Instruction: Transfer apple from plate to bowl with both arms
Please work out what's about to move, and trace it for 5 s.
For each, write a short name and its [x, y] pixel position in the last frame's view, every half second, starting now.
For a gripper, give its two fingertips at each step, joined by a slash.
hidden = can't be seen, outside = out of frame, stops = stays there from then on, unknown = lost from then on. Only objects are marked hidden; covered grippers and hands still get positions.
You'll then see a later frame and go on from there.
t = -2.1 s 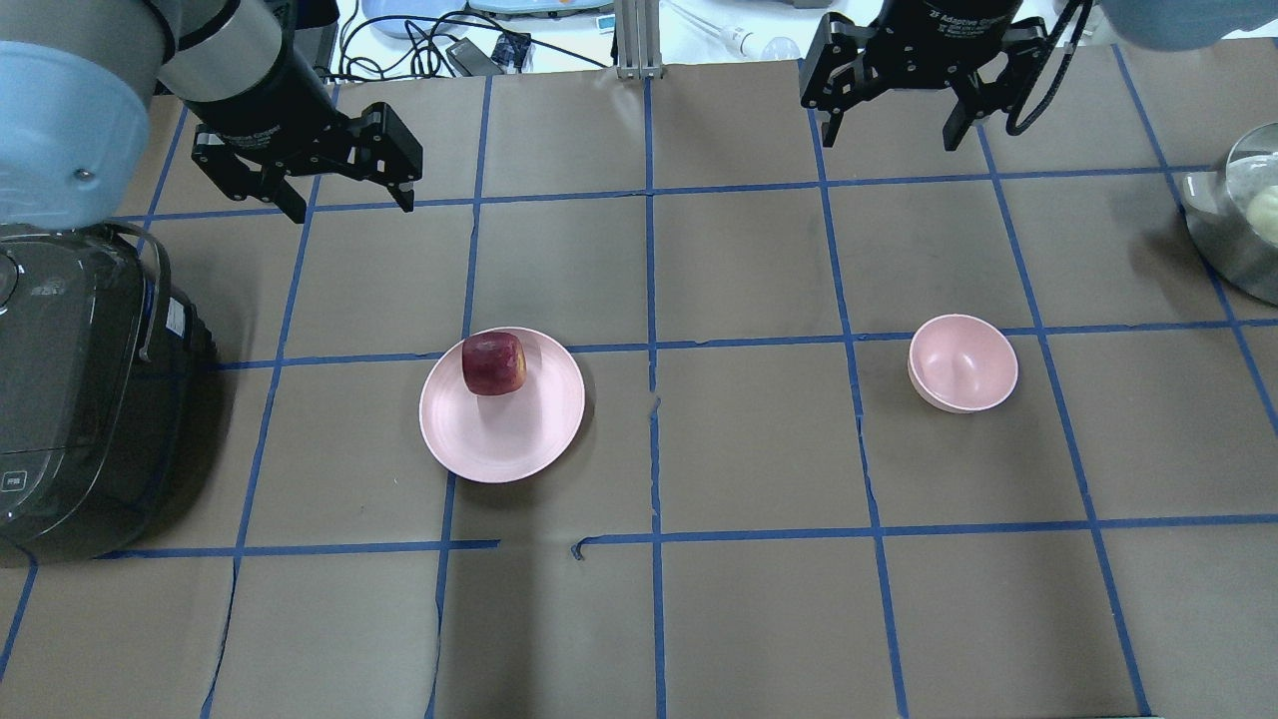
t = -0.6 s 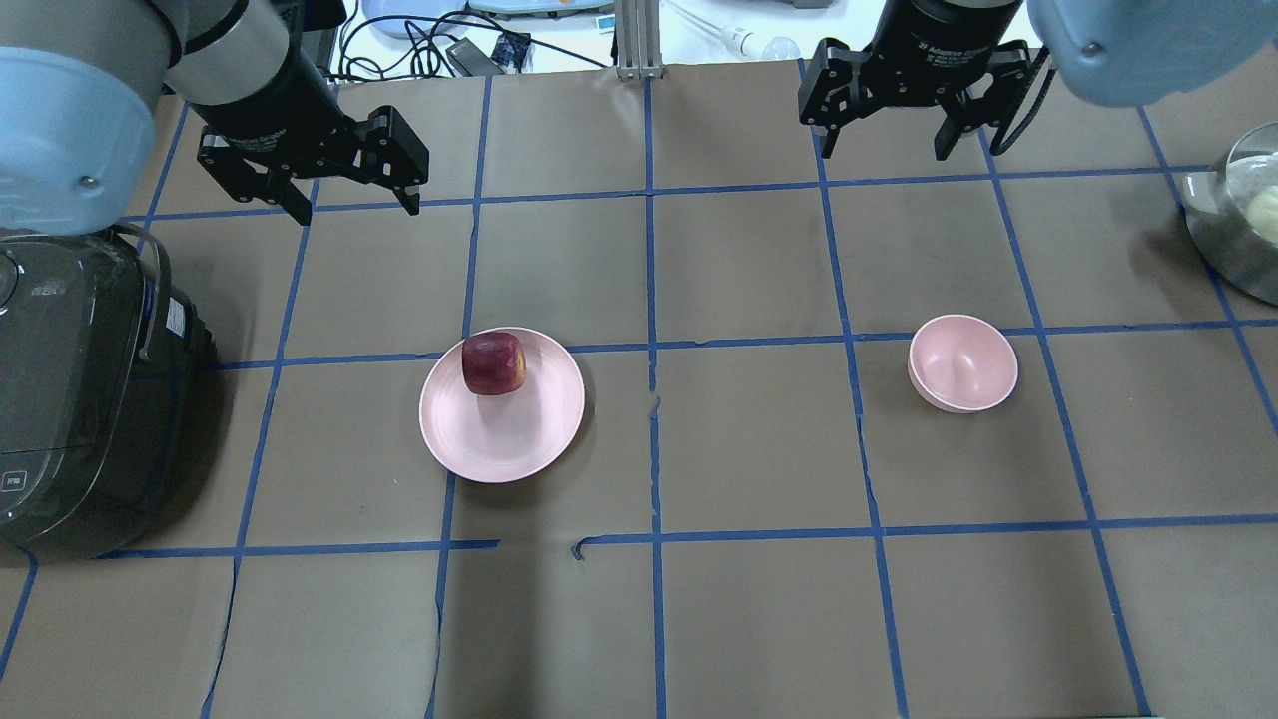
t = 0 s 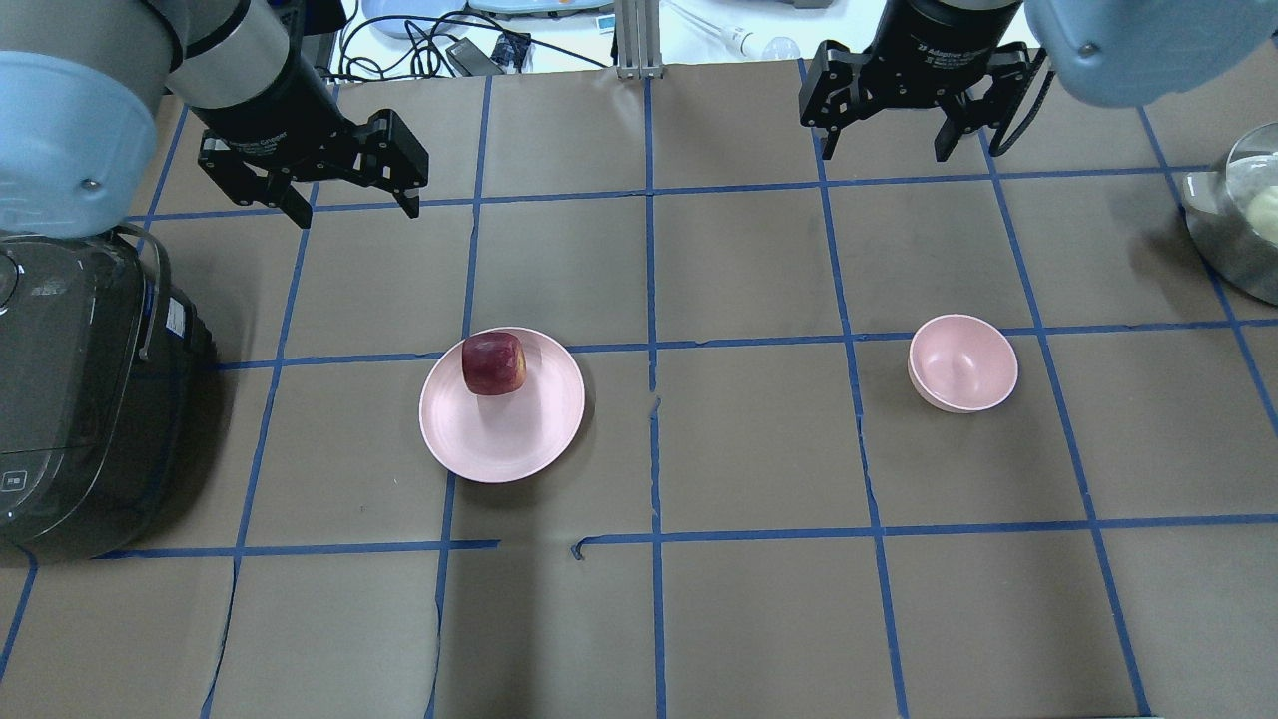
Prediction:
red apple: [493, 364] [493, 364] [493, 364] [493, 364] [493, 364] [493, 364] [492, 362] [491, 358] [489, 354] [493, 330] [525, 301]
small pink bowl: [962, 364] [962, 364] [962, 364] [962, 364] [964, 361] [966, 359] [925, 356] [837, 354] [749, 352] [745, 364] [745, 364]
robot's left gripper: [313, 221]/[412, 209] [313, 219]/[411, 208] [313, 216]/[411, 204] [315, 219]/[412, 207] [351, 266]/[441, 255] [408, 319]/[485, 308] [460, 354]/[530, 343] [461, 366]/[527, 362] [468, 359]/[518, 356] [474, 332]/[525, 328] [492, 311]/[543, 302]
robot's right gripper: [830, 149]/[935, 152] [834, 148]/[939, 151] [932, 152]/[1034, 153] [1016, 245]/[1103, 246] [976, 341]/[1045, 341] [995, 361]/[1018, 360] [1004, 335]/[1008, 334] [879, 316]/[883, 316] [792, 355]/[796, 355] [791, 345]/[830, 347] [831, 225]/[924, 224]

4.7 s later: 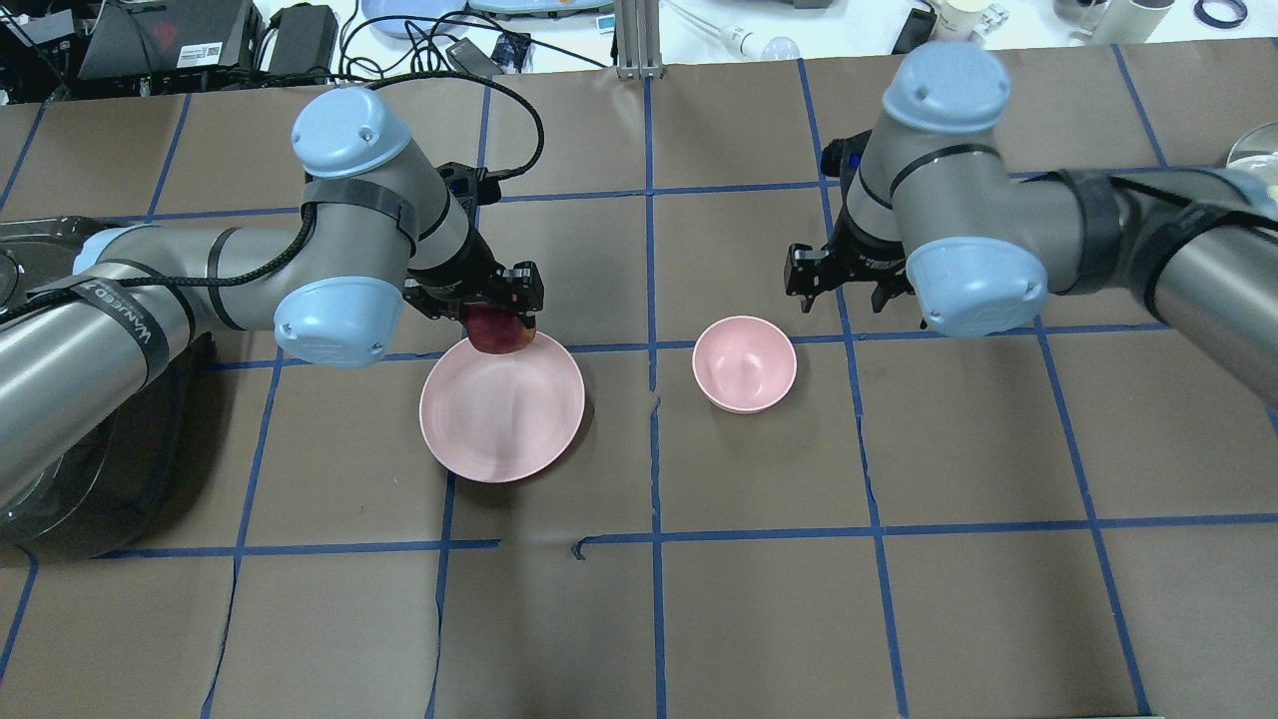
red apple: [499, 324] [543, 286] [637, 293] [727, 305] [735, 328] [741, 352] [740, 359] [740, 367] stops
robot's left gripper: [478, 326]/[529, 321] [516, 290]/[568, 277] [632, 307]/[684, 283] [702, 315]/[752, 285] [728, 338]/[776, 310] [716, 357]/[764, 333] [714, 366]/[762, 342] [711, 375]/[764, 349] [697, 335]/[767, 302] [601, 271]/[679, 241] [397, 220]/[485, 193]
robot's right gripper: [809, 304]/[870, 305] [851, 169]/[956, 168] [865, 137]/[979, 136] stops

